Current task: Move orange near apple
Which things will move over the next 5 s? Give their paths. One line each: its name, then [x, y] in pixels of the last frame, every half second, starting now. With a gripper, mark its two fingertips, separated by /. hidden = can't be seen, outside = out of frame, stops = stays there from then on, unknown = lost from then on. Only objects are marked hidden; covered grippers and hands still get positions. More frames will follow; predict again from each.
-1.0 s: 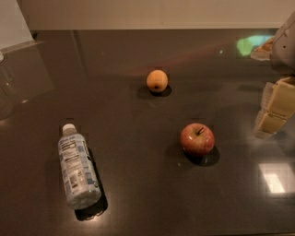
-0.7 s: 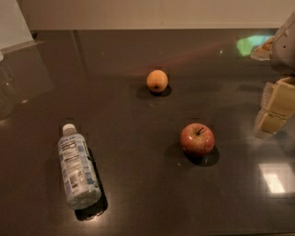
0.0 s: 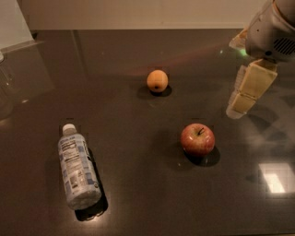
orange: [157, 81] [157, 81] [157, 81] [157, 81] [157, 81] [158, 81] [160, 79] [163, 77] [170, 76] [175, 86] [180, 95]
robot gripper: [233, 115]/[231, 45] [206, 98]/[211, 38] [178, 91]/[189, 38] [162, 92]/[176, 46] [156, 95]/[168, 54] [153, 95]/[164, 61] [156, 91]/[164, 66] [159, 87]/[164, 70] [166, 86]/[170, 71] [171, 95]/[174, 80] [176, 105]/[179, 89]

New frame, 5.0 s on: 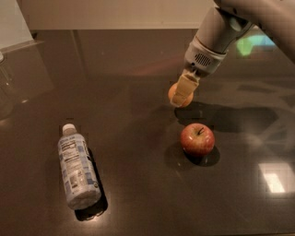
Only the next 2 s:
orange: [180, 95] [181, 103] [179, 110] [178, 115] [177, 118]
robot gripper: [176, 105]/[179, 89] [175, 113]/[179, 97] [172, 120]/[177, 103] [170, 125]/[176, 105] [167, 130]/[177, 97]

